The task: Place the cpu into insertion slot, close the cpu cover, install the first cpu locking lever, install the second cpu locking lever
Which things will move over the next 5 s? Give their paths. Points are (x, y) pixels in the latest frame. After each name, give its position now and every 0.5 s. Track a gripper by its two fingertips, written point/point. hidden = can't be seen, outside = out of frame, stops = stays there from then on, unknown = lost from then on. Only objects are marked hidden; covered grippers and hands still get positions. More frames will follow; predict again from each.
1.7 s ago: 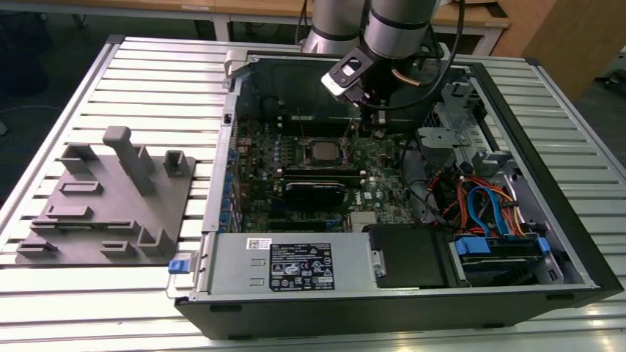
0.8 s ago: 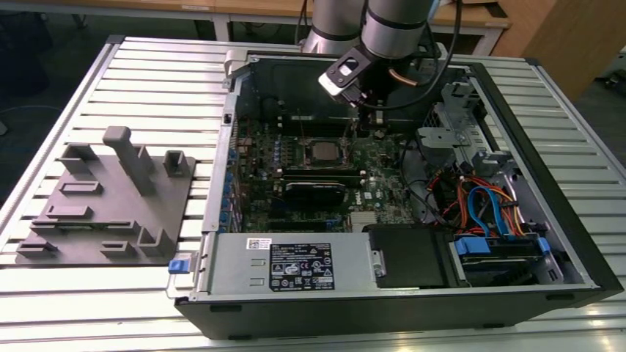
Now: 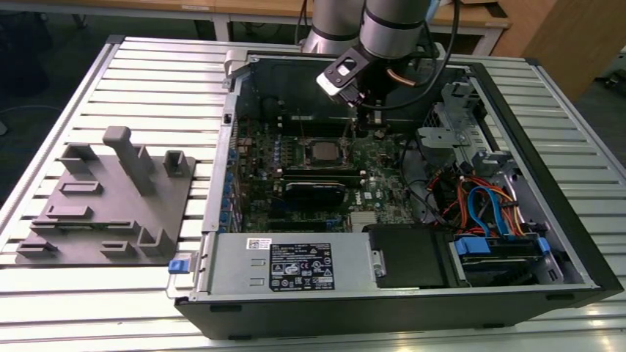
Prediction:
metal cpu locking lever: (350, 149) (350, 149) (349, 149) (349, 149) (348, 149) (345, 149) (343, 150) (340, 150) (337, 150) stops
gripper: (359, 142)/(359, 142) (358, 142)/(358, 142) (355, 142)/(355, 142) (355, 142)/(355, 142) (355, 142)/(355, 142) (354, 143)/(354, 142) (345, 144)/(345, 143) (337, 145)/(337, 144) (333, 146)/(333, 145) (328, 147)/(328, 147) (323, 148)/(323, 148)

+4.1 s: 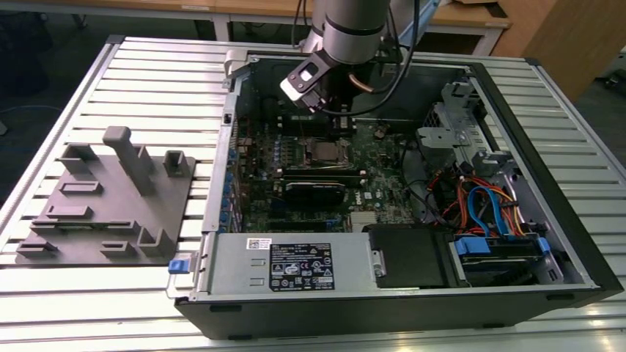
metal cpu locking lever: (336, 151) (335, 152) (333, 154) (331, 155) (329, 156) (328, 158) stops
gripper: (332, 146)/(332, 145) (327, 148)/(327, 147) (322, 149)/(322, 148) (318, 149)/(318, 149) (315, 151)/(315, 150) (314, 153)/(314, 152) (313, 155)/(313, 155) stops

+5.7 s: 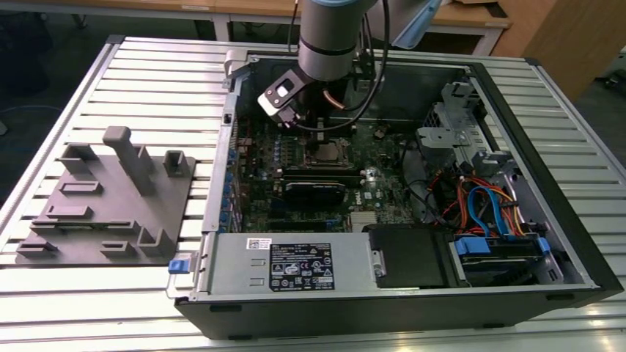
gripper: (312, 155)/(311, 155) (313, 155)/(313, 155) (319, 156)/(319, 155) (325, 156)/(325, 155) (326, 156)/(326, 155) (326, 155)/(326, 155) (326, 155)/(326, 154) (326, 153)/(326, 152) (326, 151)/(326, 150) (327, 149)/(327, 148) (327, 145)/(327, 145)

